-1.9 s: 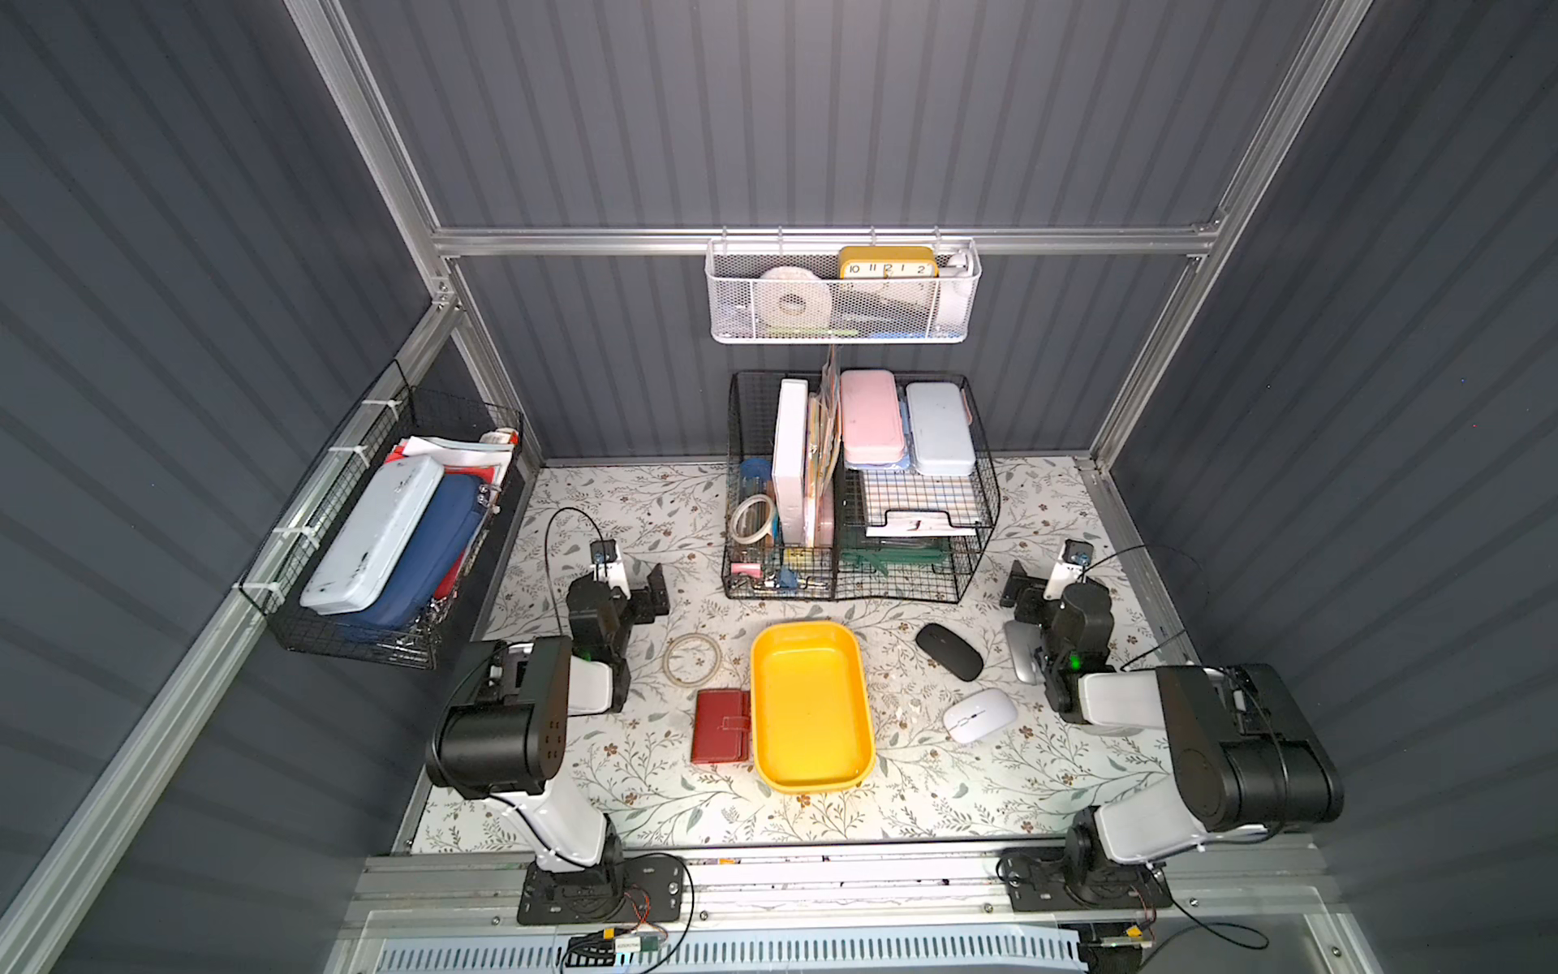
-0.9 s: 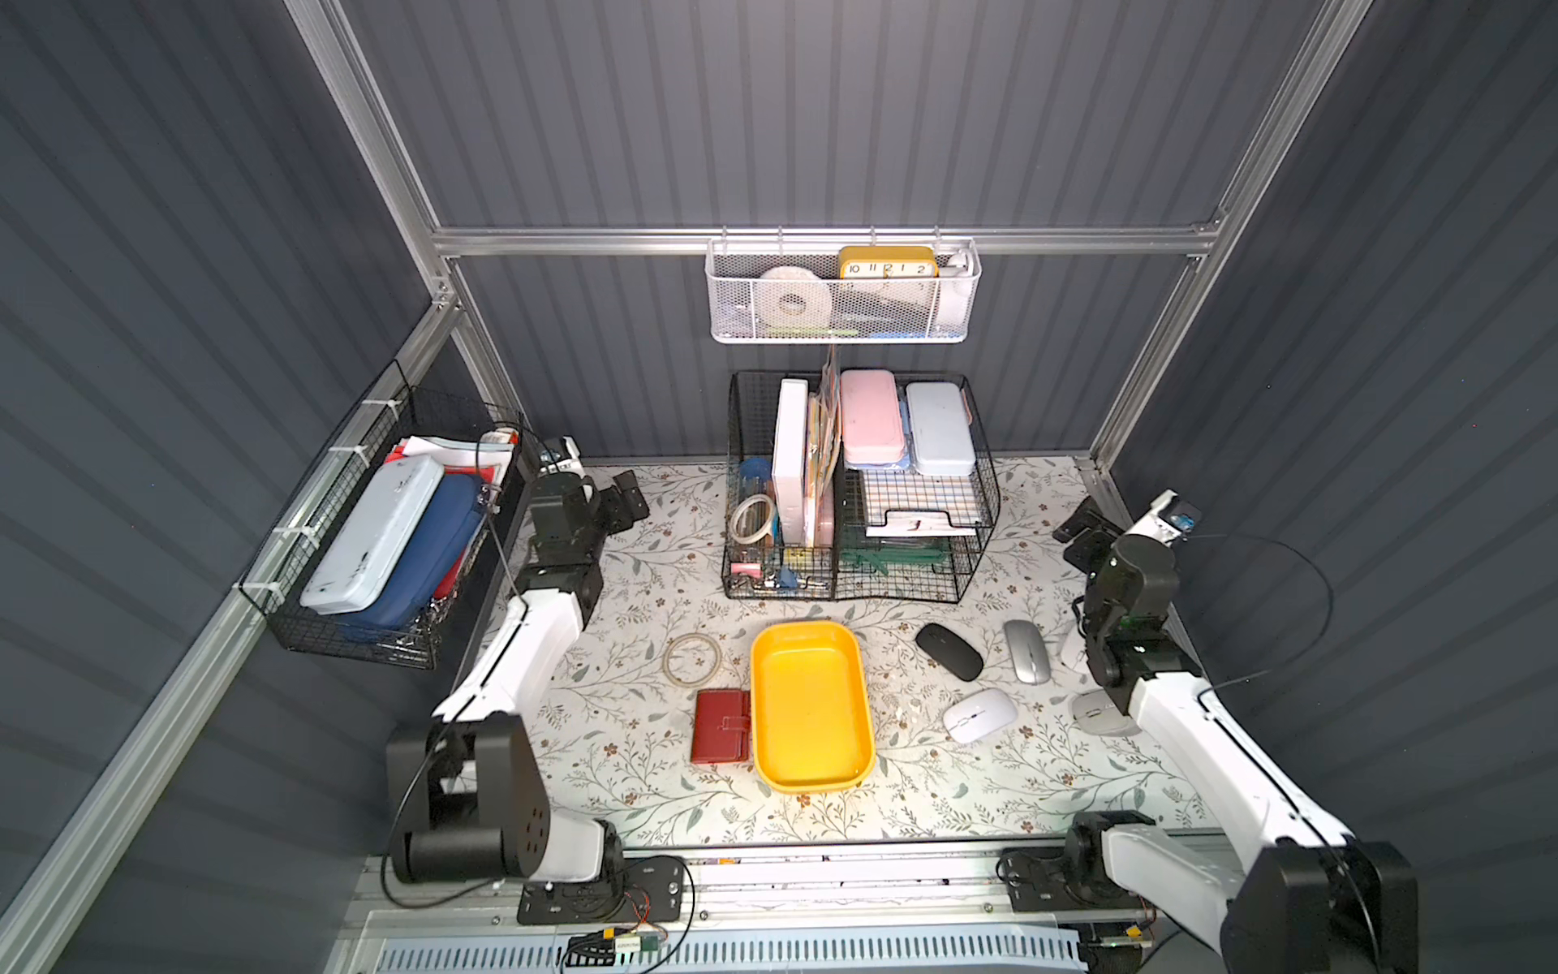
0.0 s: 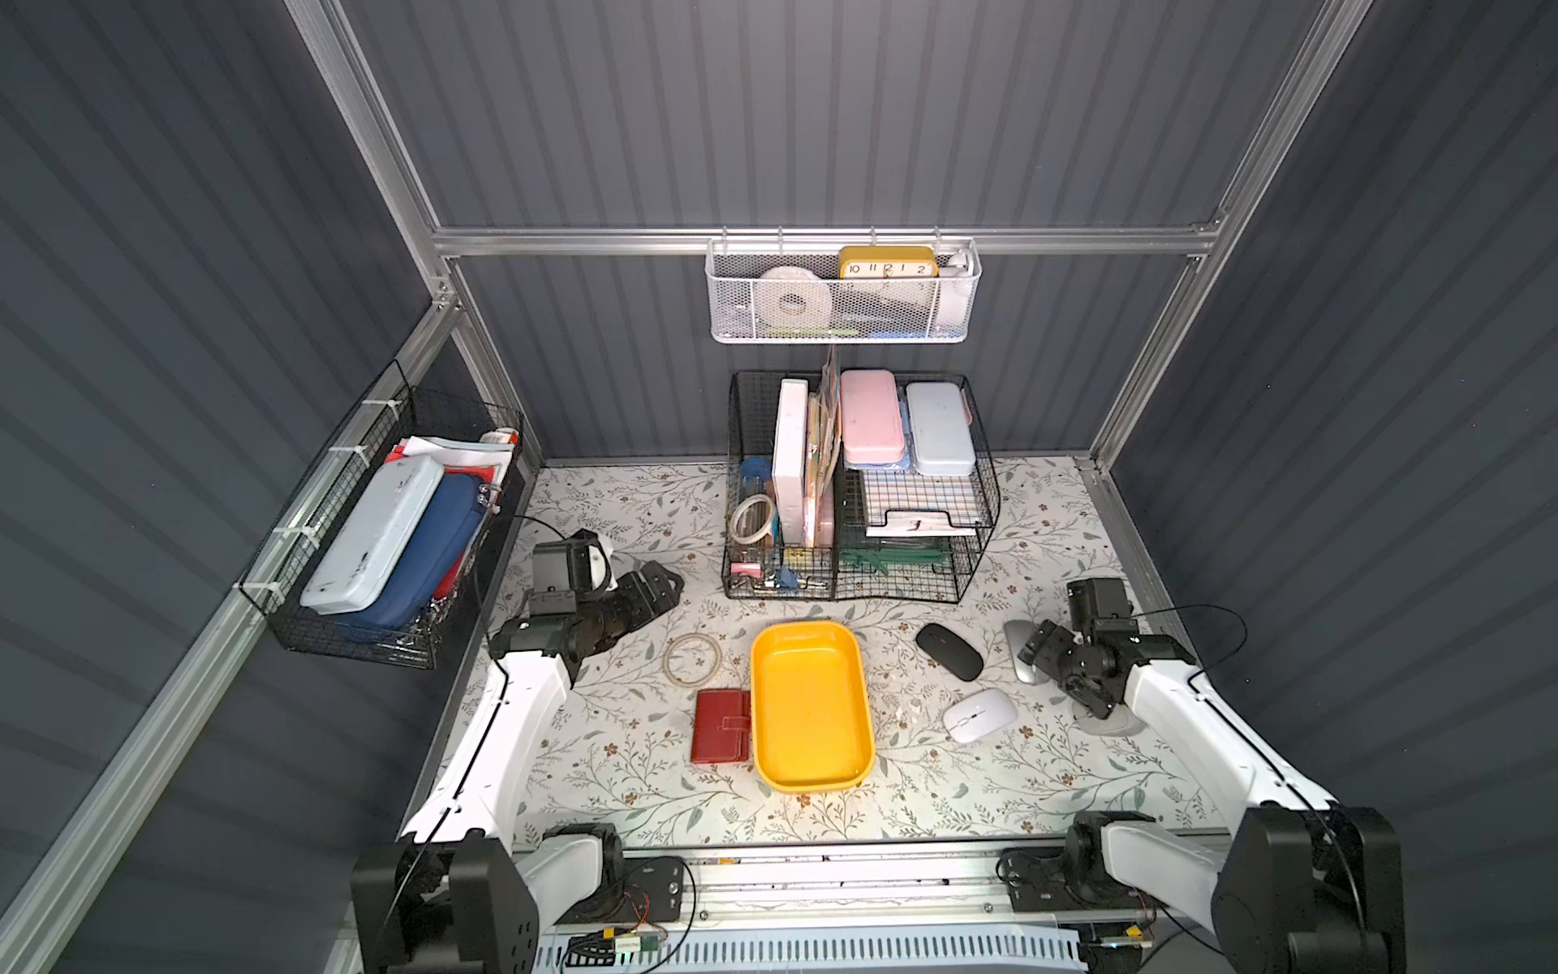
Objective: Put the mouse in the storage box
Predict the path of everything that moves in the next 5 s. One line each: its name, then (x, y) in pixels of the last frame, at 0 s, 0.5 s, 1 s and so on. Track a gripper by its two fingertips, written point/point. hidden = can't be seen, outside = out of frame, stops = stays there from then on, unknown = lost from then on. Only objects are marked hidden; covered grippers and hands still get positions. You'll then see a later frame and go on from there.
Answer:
white mouse: (979, 716) (979, 716) (976, 718) (979, 723) (981, 724) (977, 702) (942, 618) (857, 699) (837, 696) (832, 692) (826, 688)
robot's left gripper: (631, 607)/(676, 580) (634, 611)/(684, 589) (634, 613)/(684, 591) (634, 614)/(684, 592) (635, 614)/(684, 592) (656, 609)/(701, 591) (717, 597)/(754, 586) (771, 633)/(802, 628) (805, 665)/(832, 666) (821, 675)/(838, 677) (822, 673)/(829, 673)
robot's right gripper: (1031, 653)/(1081, 691) (984, 688)/(1034, 730) (955, 695)/(1003, 737) (961, 705)/(999, 741) (967, 710)/(998, 740) (962, 683)/(997, 706) (917, 635)/(953, 628) (846, 724)/(858, 679) (831, 719)/(841, 672) (823, 716)/(834, 670) (818, 714)/(838, 655)

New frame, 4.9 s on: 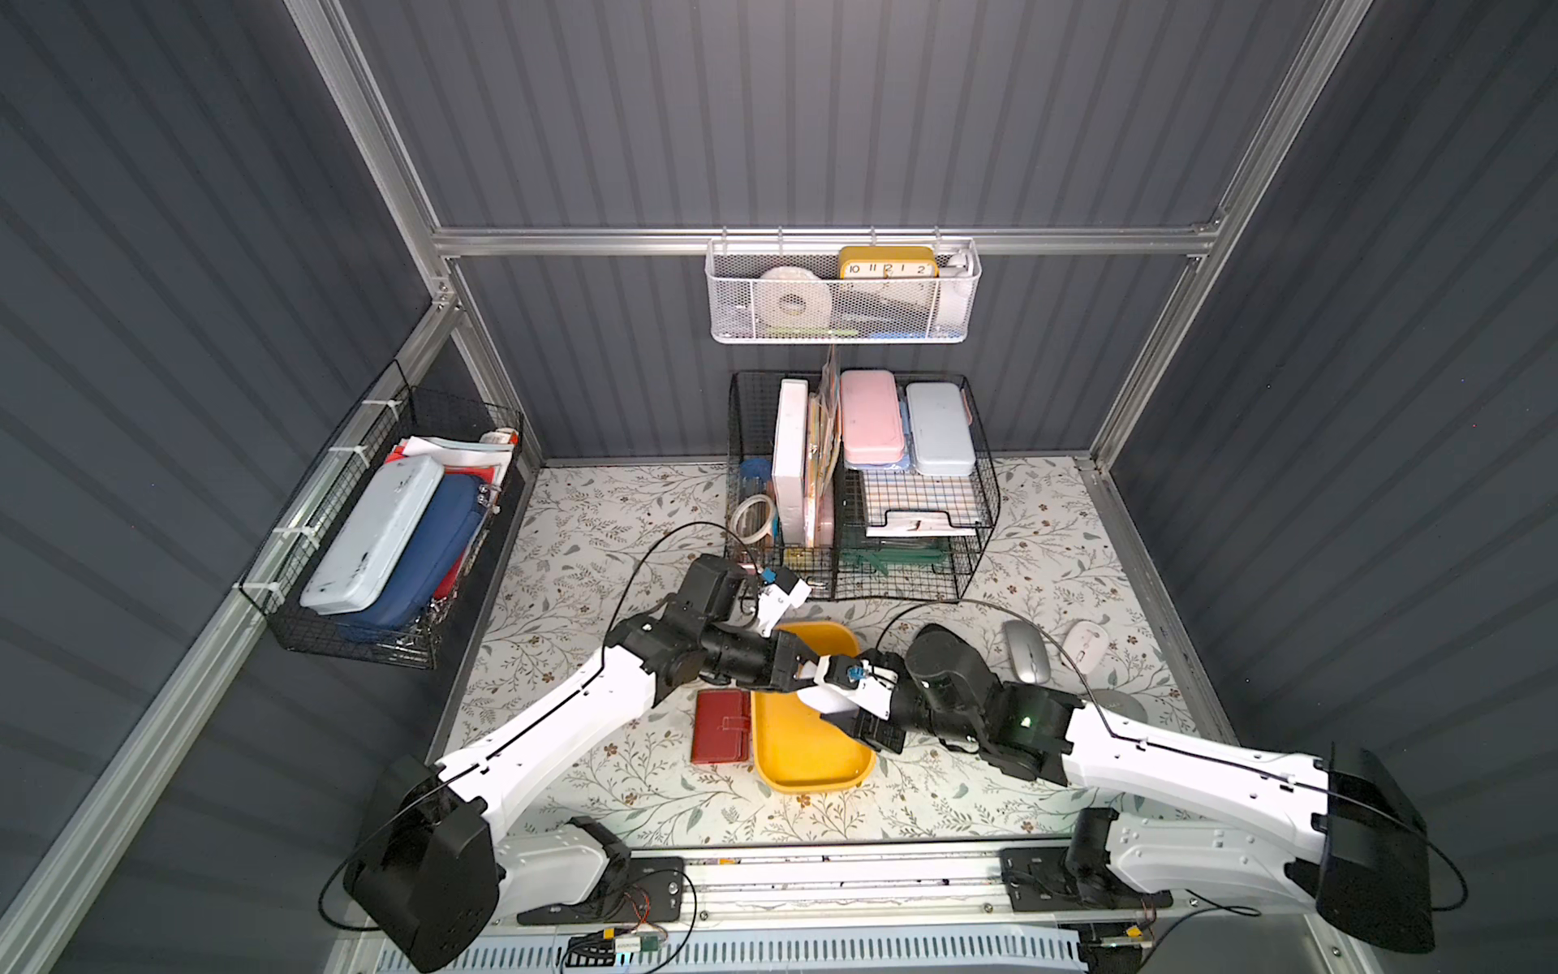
white mouse: (828, 689) (820, 682) (813, 671) (812, 660) (809, 673) stops
robot's left gripper: (825, 674)/(831, 675) (812, 662)/(820, 663) (798, 660)/(807, 659) (807, 646)/(816, 644) (792, 650)/(819, 644) (780, 652)/(814, 644) (768, 637)/(808, 630) (763, 643)/(804, 636) stops
robot's right gripper: (822, 716)/(835, 670) (868, 658)/(916, 615) (923, 652)/(977, 628) (910, 664)/(963, 637) (909, 665)/(962, 639) (909, 652)/(967, 629) (919, 630)/(976, 623) (916, 635)/(970, 633) (909, 643)/(958, 645) (902, 668)/(948, 666) (907, 668)/(946, 662)

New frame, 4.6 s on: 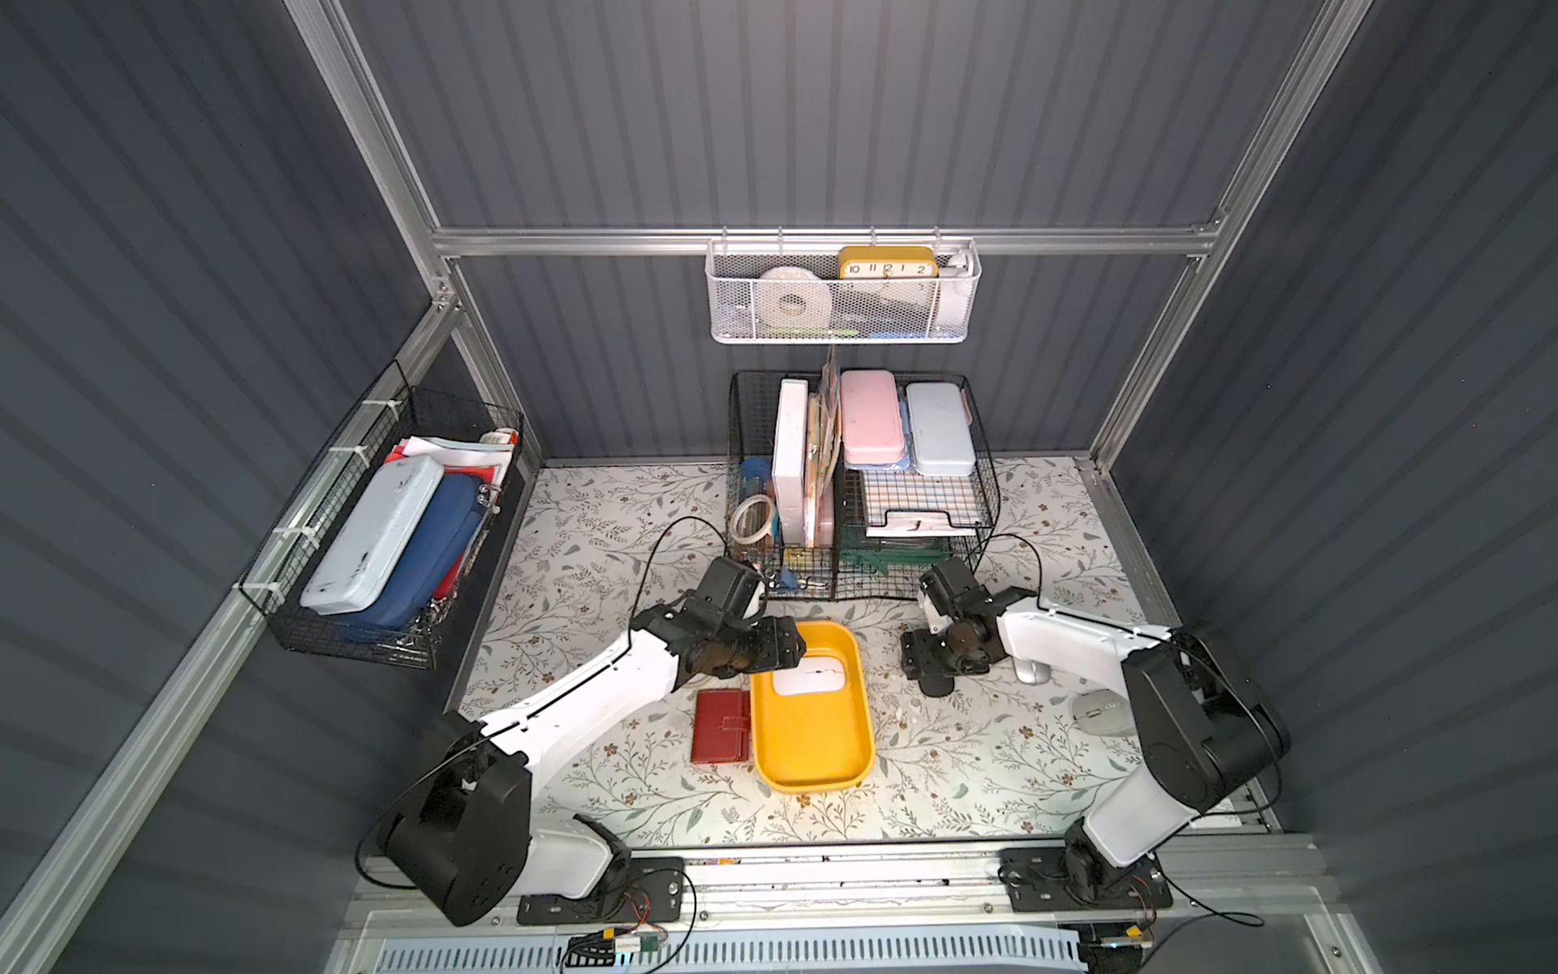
black mouse: (932, 665) (928, 665) (934, 667) (910, 663) (888, 672) (872, 679) (870, 679) (869, 679) (866, 678) (816, 675) (797, 680)
robot's left gripper: (759, 650)/(802, 643) (758, 651)/(801, 644) (761, 650)/(804, 643) (800, 633)/(836, 632) (827, 648)/(858, 651) (861, 670)/(891, 676) (874, 677)/(897, 681) (873, 678)/(888, 681) (871, 677)/(883, 679) (796, 657)/(808, 655) (793, 675)/(805, 672)
robot's right gripper: (903, 667)/(947, 664) (909, 667)/(943, 662) (915, 669)/(950, 665) (893, 668)/(919, 645) (864, 710)/(882, 671) (863, 712)/(881, 672) (862, 712)/(881, 673) (862, 711)/(881, 672) (857, 717)/(889, 657) (860, 707)/(895, 650) (862, 701)/(900, 646)

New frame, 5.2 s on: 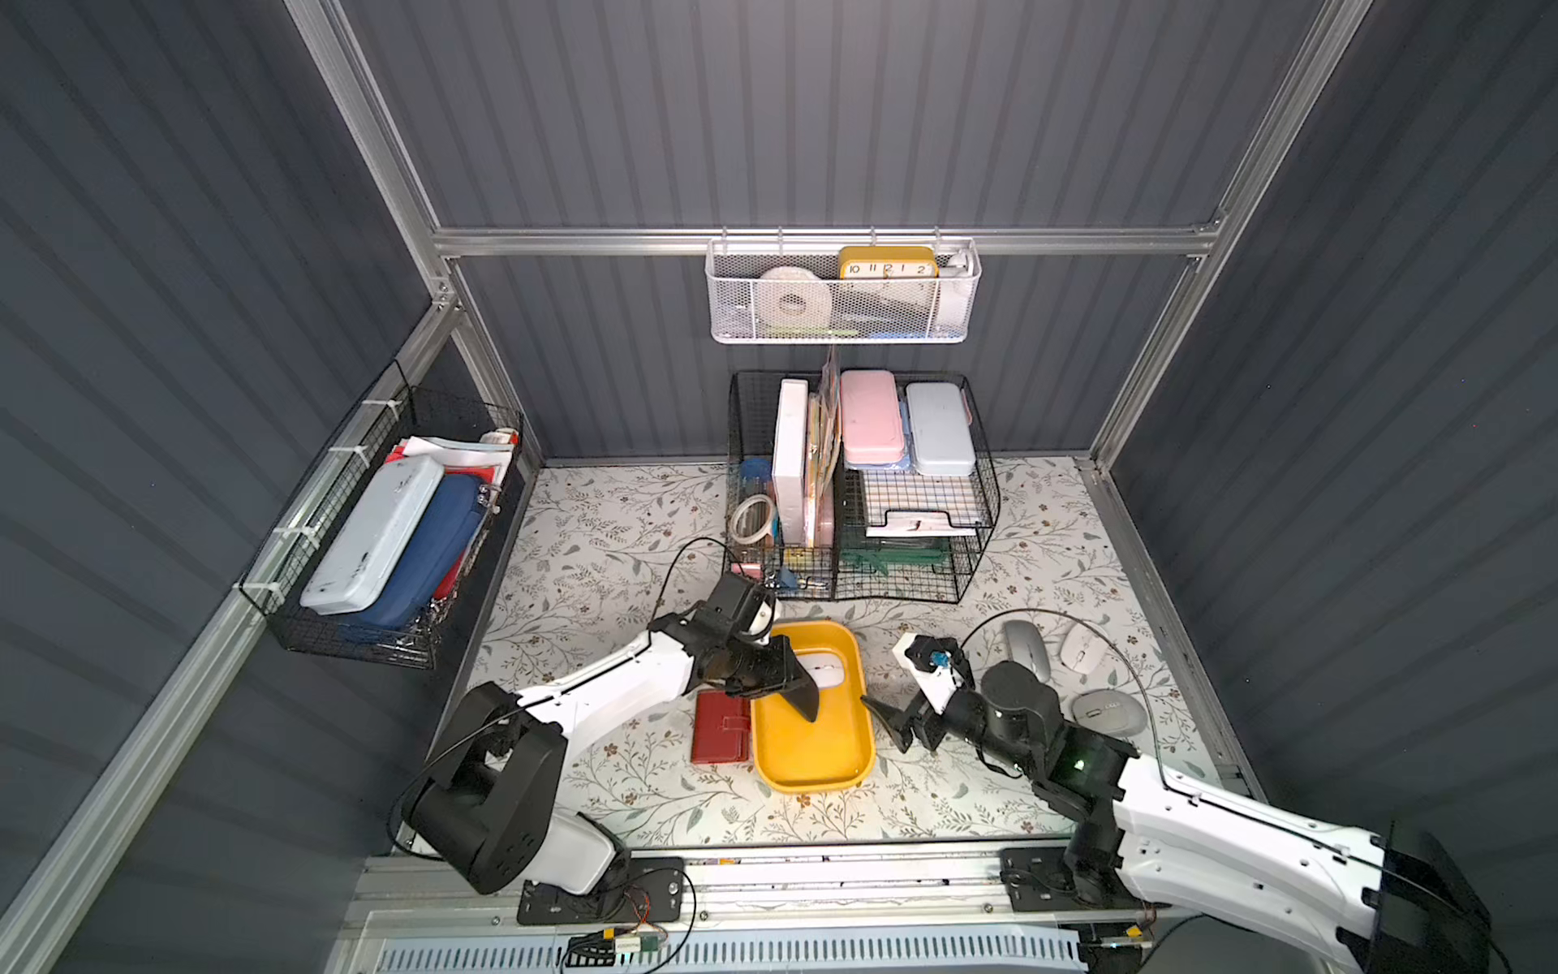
robot's right gripper: (863, 698)/(903, 645) (862, 700)/(901, 647) (862, 700)/(901, 647) (864, 696)/(905, 644) (920, 625)/(982, 611) (982, 632)/(1044, 650) (995, 647)/(1054, 670) (994, 646)/(1053, 667) (990, 641)/(1036, 658) (992, 640)/(1028, 654) (982, 620)/(1016, 633)

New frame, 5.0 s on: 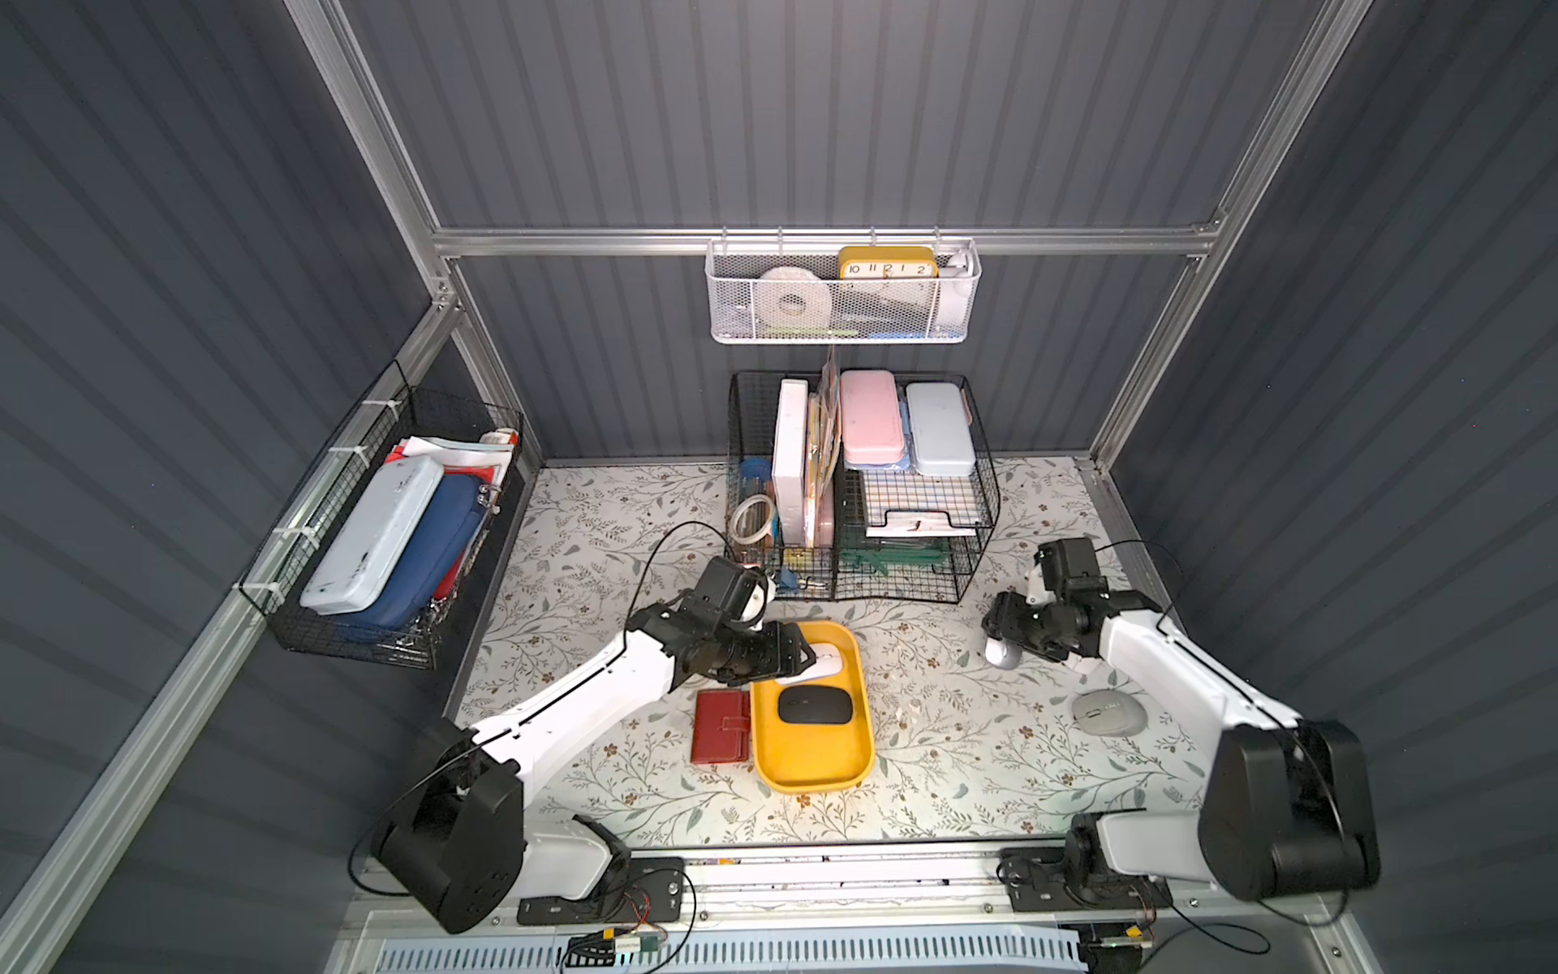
silver mouse: (1005, 638) (952, 621) (876, 684) (866, 698) (863, 701) (857, 697) (829, 690) (807, 718) (805, 728) (812, 738) (820, 749)
robot's left gripper: (774, 661)/(812, 654) (803, 638)/(839, 633) (831, 641)/(860, 639) (852, 682)/(882, 685) (858, 686)/(874, 688) (854, 685)/(863, 685) (818, 665)/(828, 665) (801, 705)/(811, 704) (799, 711)/(808, 708) (805, 722)/(820, 717) (789, 725)/(819, 719)
robot's right gripper: (984, 624)/(1018, 638) (928, 634)/(956, 621) (863, 708)/(877, 670) (850, 727)/(863, 686) (851, 722)/(865, 682) (846, 726)/(873, 664) (854, 700)/(891, 644) (864, 687)/(906, 637) (866, 685)/(909, 636) stops

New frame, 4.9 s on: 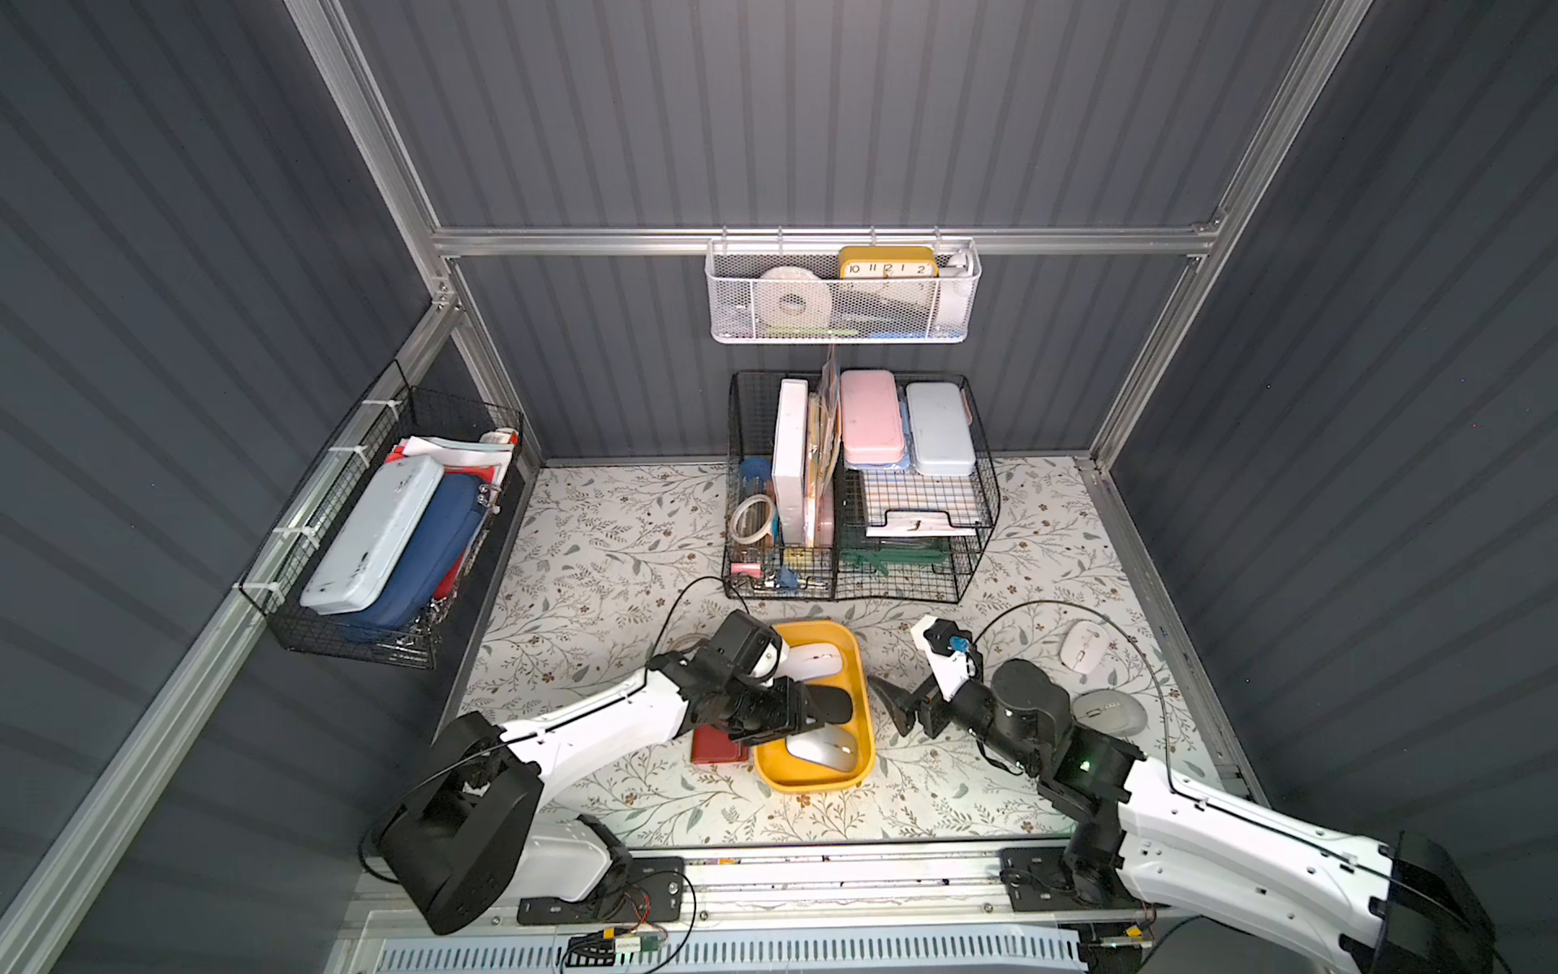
small pinkish-white mouse: (1083, 645) (1083, 645) (1083, 645) (1083, 645) (1081, 644) (1074, 640) (1057, 637) (1015, 627) (972, 617) (915, 632) (877, 674)
robot's left gripper: (792, 725)/(820, 719) (782, 709)/(814, 705) (779, 691)/(818, 688) (771, 691)/(825, 688) (763, 700)/(818, 698) (762, 701)/(816, 700) (762, 702)/(816, 702) (766, 694)/(820, 693) (772, 661)/(825, 660) (768, 644)/(820, 644) (779, 654)/(824, 662)
robot's right gripper: (869, 677)/(916, 632) (894, 646)/(951, 620) (985, 600)/(1051, 618) (1046, 615)/(1104, 651) (1053, 621)/(1105, 659) (1053, 625)/(1102, 661) (1057, 629)/(1090, 654) (1031, 615)/(1063, 638) (977, 593)/(1012, 603) (893, 640)/(922, 618) (856, 699)/(875, 653)

